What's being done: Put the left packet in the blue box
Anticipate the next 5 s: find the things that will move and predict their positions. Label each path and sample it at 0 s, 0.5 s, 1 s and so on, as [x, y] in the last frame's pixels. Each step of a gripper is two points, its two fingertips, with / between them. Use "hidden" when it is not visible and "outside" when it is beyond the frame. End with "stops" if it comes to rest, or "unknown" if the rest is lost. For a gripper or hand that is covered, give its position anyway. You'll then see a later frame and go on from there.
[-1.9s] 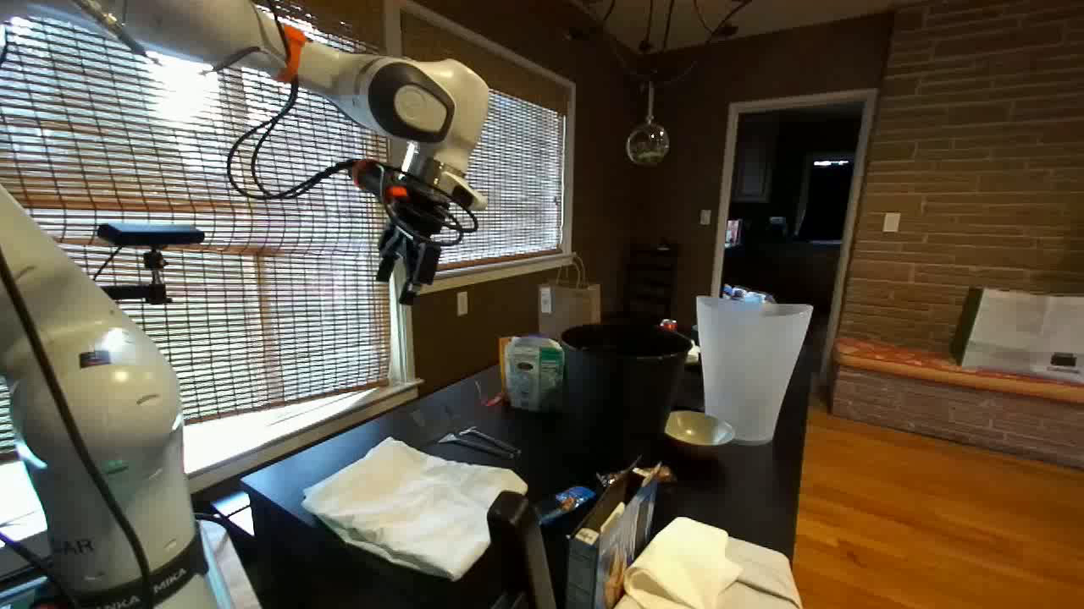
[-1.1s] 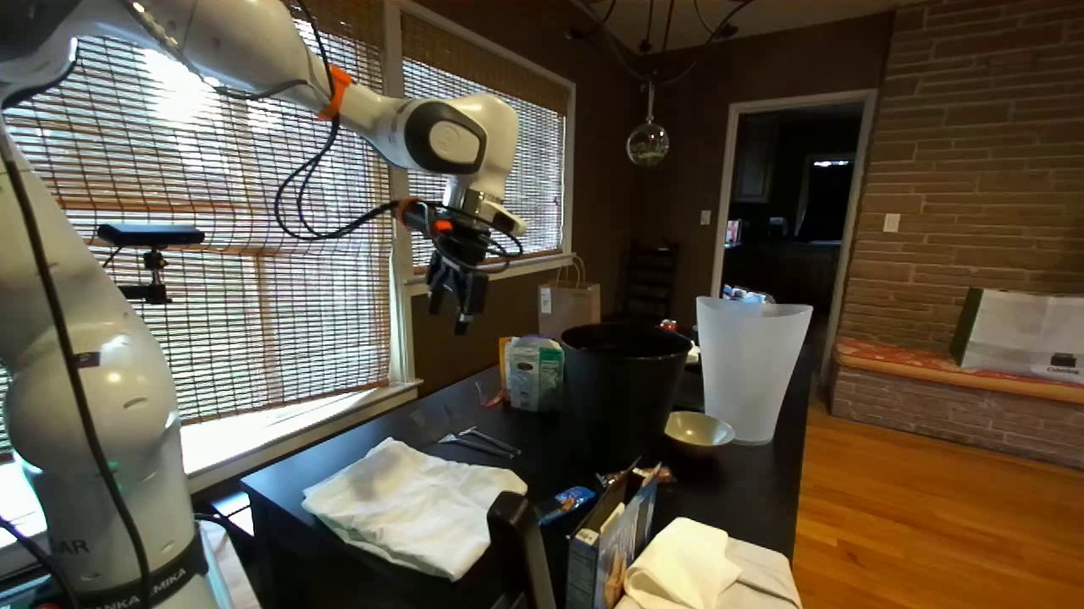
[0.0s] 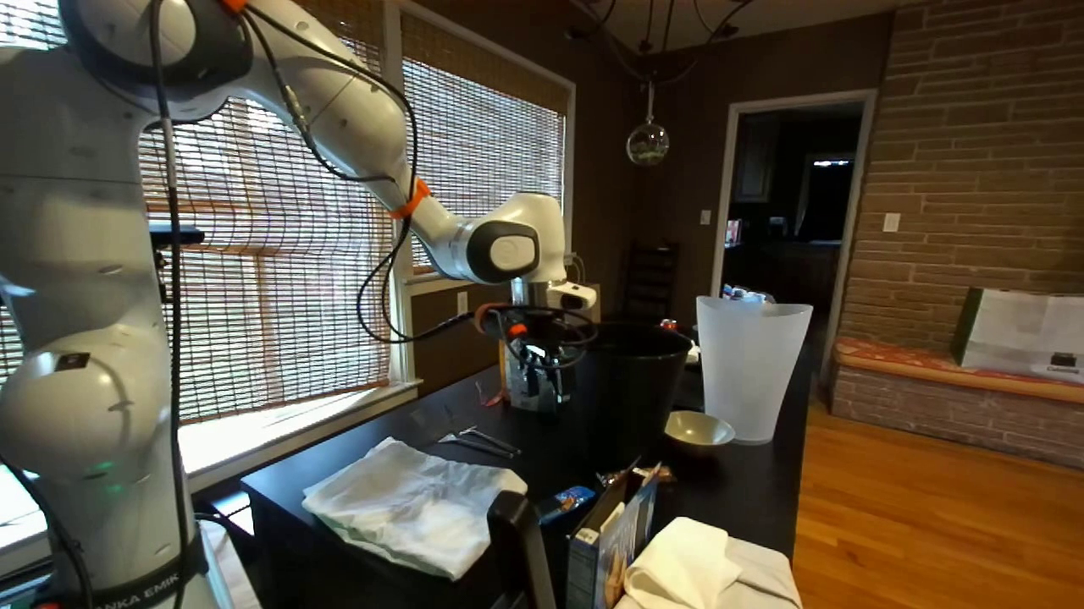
gripper: [562, 413]/[536, 397] [570, 431]/[547, 412] [570, 472]/[550, 448] [581, 492]/[563, 465] [591, 495]/[574, 468] [595, 503]/[578, 479] [594, 496]/[587, 486] [589, 491]/[588, 491] [586, 459]/[586, 459] [581, 449]/[570, 439] [578, 469]/[547, 452]

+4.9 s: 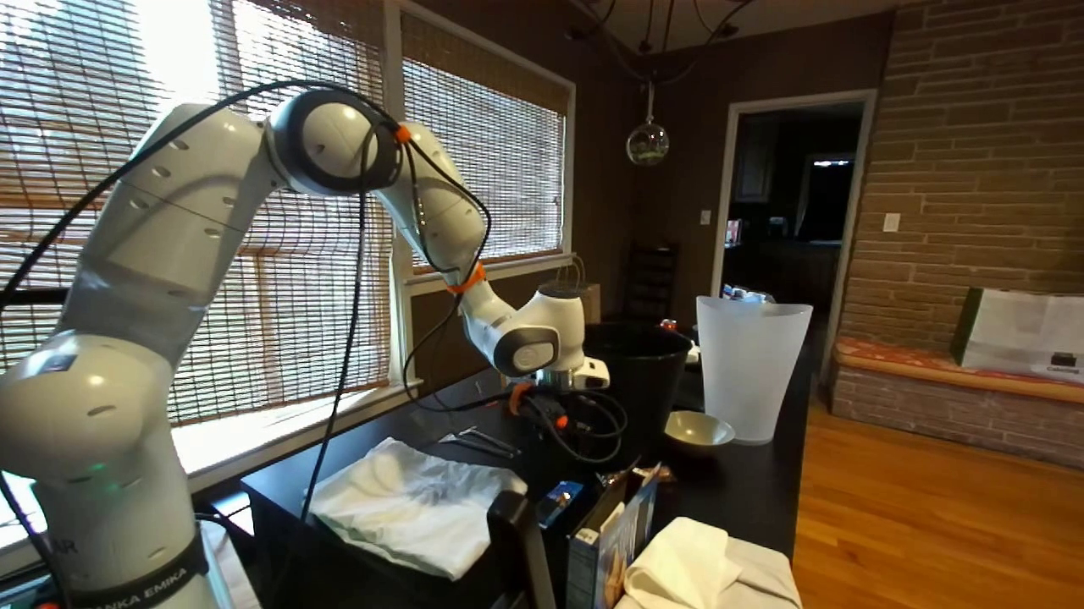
blue snack packet: [557, 502] [557, 502] [557, 502] [558, 508] [559, 506] [561, 490] [566, 467] [575, 452] [570, 436] [565, 420] [576, 406]
gripper: [576, 465]/[550, 450] [580, 483]/[544, 466] [583, 489]/[558, 478] [577, 490]/[569, 486] [573, 486]/[573, 486] [576, 460]/[575, 460] [580, 432]/[580, 432] [592, 416]/[592, 416] [582, 388]/[582, 388] [582, 386]/[582, 386] [589, 368]/[589, 368]

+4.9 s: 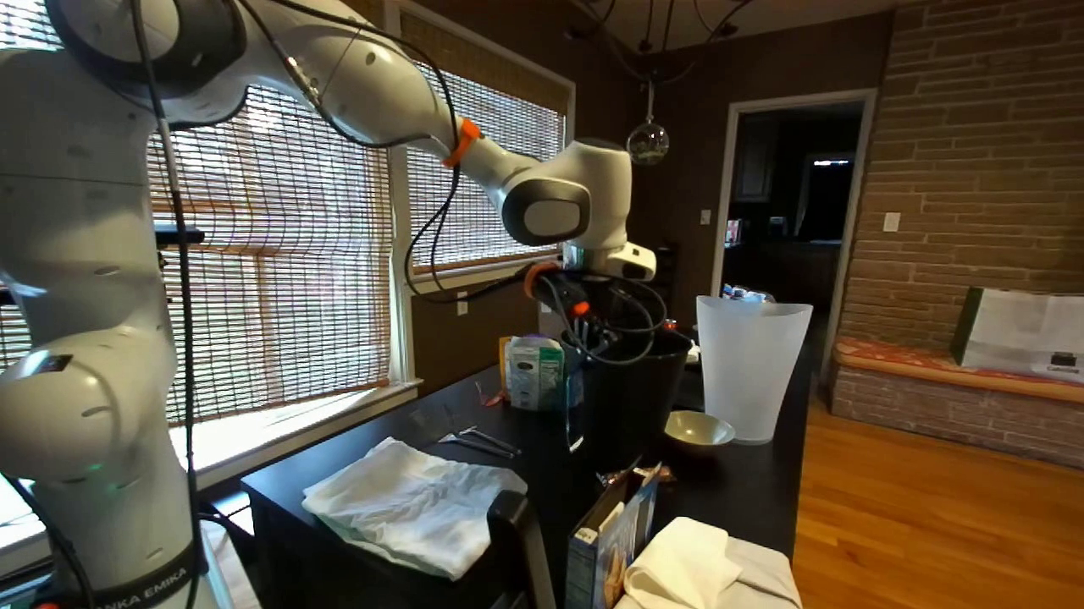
blue snack packet: [574, 406] [591, 404] [609, 405] [624, 415] [627, 428] [627, 439] [627, 450] [626, 464] [625, 474] [625, 483] [619, 494]
gripper: [589, 370]/[588, 370] [600, 360]/[600, 360] [623, 366]/[623, 366] [640, 372]/[639, 372] [641, 389]/[640, 389] [642, 399]/[641, 399] [641, 407]/[641, 406] [640, 418]/[639, 418] [638, 429]/[637, 429] [640, 443]/[640, 442] [632, 456]/[632, 456]

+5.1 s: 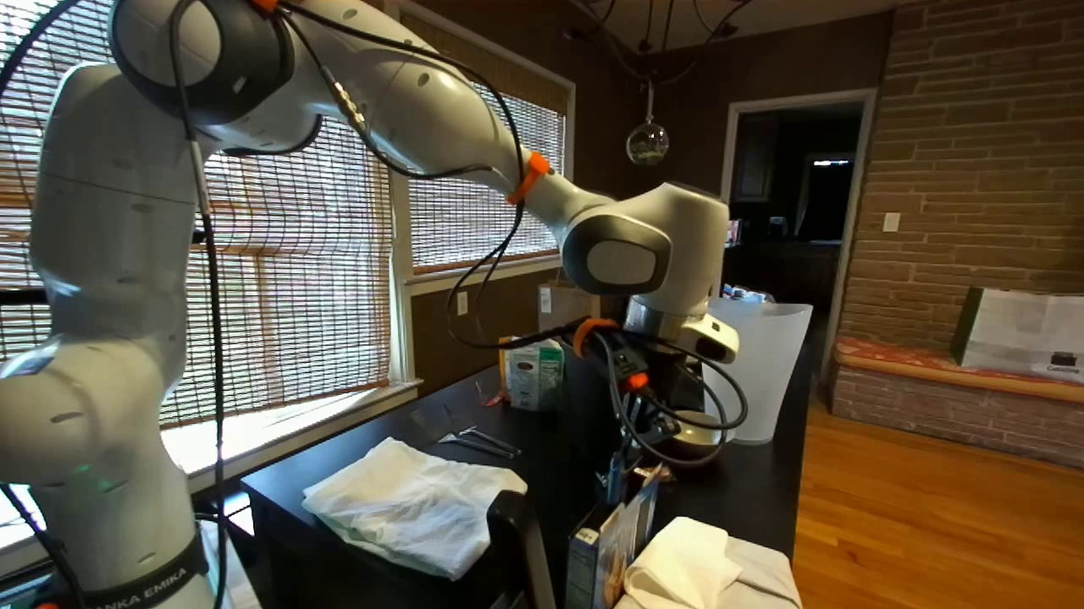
blue snack packet: [616, 497] [611, 507] [610, 513] [610, 516] stops
gripper: [630, 459]/[630, 458] [622, 468]/[622, 468] [618, 479]/[618, 479] [617, 486]/[617, 486] [615, 487]/[615, 487] [611, 493]/[609, 492] [613, 498]/[601, 483] [611, 496]/[603, 485] stops

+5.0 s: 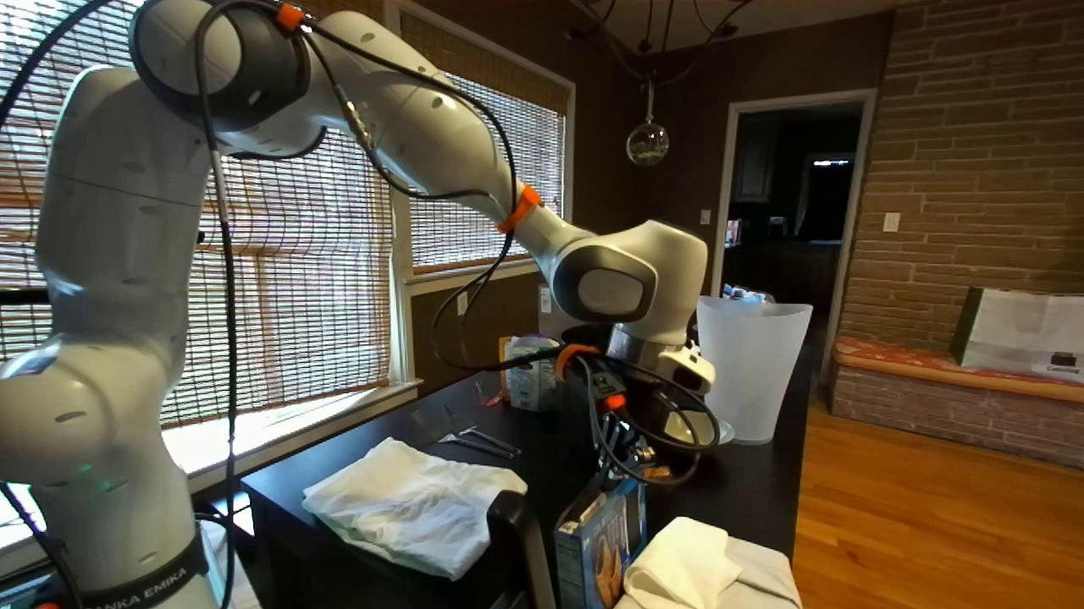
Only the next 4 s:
gripper: [607, 490]/[607, 490] [607, 490]/[606, 490] [609, 496]/[608, 495] [618, 500]/[618, 499] [623, 496]/[622, 495] [637, 477]/[636, 476] [656, 445]/[637, 430] [668, 413]/[627, 389] [665, 401]/[624, 378]

